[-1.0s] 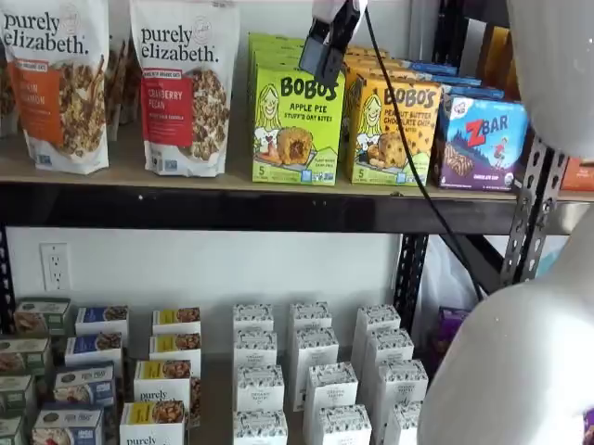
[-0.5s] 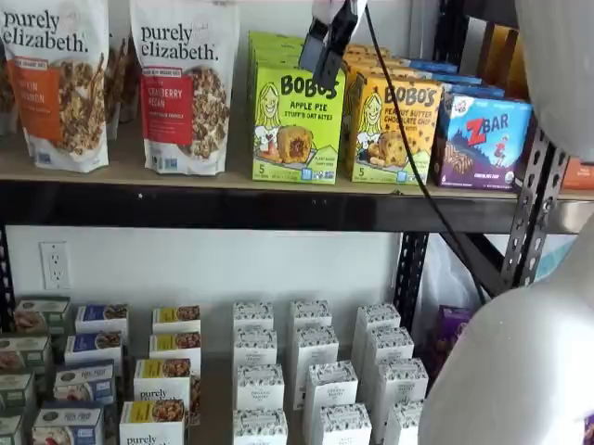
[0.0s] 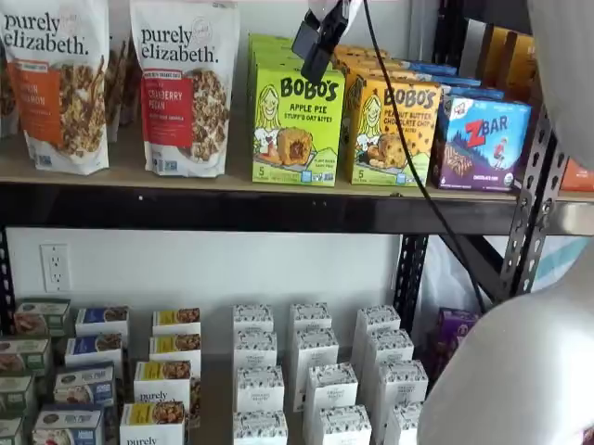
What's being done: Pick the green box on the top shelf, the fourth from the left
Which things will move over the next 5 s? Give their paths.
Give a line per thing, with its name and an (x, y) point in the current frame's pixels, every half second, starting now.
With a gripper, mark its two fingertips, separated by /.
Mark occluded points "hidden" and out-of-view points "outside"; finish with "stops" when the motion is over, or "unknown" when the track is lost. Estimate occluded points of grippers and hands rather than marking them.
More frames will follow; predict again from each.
robot gripper: (311, 79)/(298, 53) (306, 74)/(295, 47) (306, 72)/(295, 46) (306, 70)/(294, 44) (304, 70)/(293, 44) (299, 78)/(289, 52) (294, 86)/(286, 59) (293, 94)/(285, 65) (294, 101)/(286, 70) (294, 107)/(286, 73) (292, 111)/(284, 75)

